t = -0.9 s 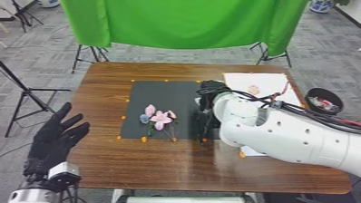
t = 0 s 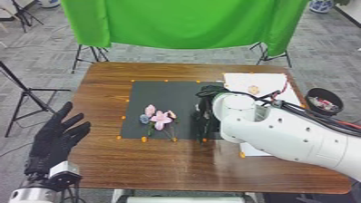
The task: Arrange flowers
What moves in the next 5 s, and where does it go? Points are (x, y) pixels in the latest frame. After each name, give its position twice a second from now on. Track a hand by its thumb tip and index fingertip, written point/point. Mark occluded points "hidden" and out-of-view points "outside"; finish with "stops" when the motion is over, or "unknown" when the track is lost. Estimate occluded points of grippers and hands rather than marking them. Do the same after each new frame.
left robot hand: (70, 104)/(82, 116) (71, 105)/(84, 117) (72, 106)/(84, 118) (73, 101)/(85, 113) (74, 96)/(87, 109) (73, 94)/(86, 106) (73, 94)/(86, 106) (72, 93)/(85, 106) (71, 93)/(84, 106) (71, 95)/(84, 108) (71, 97)/(84, 110)
right robot hand: (206, 116)/(201, 116) (208, 114)/(196, 115) (210, 109)/(195, 111) (224, 95)/(210, 95) (238, 81)/(225, 78) (254, 84)/(242, 82) (257, 91)/(244, 91) (256, 95)/(245, 97) (253, 97)/(246, 100) stops

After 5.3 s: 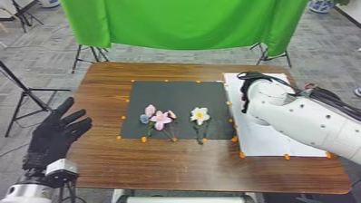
peach rose blossom: hidden (222, 97) (222, 125) (218, 127) (215, 129) stops
left robot hand: (72, 99)/(85, 112) (68, 103)/(81, 115) (70, 103)/(82, 116) (71, 103)/(83, 116) (71, 103)/(84, 116) (71, 104)/(84, 116) (65, 103)/(78, 115) (48, 100)/(65, 112) (37, 97)/(56, 109) (33, 94)/(52, 107) (29, 92)/(49, 104)
right robot hand: (250, 98)/(243, 99) (228, 98)/(221, 100) (227, 124)/(222, 127) (223, 126)/(217, 129) (220, 129)/(213, 131) (220, 127)/(212, 129) (230, 112)/(222, 114) (251, 78)/(246, 87) (264, 58)/(260, 72) stops

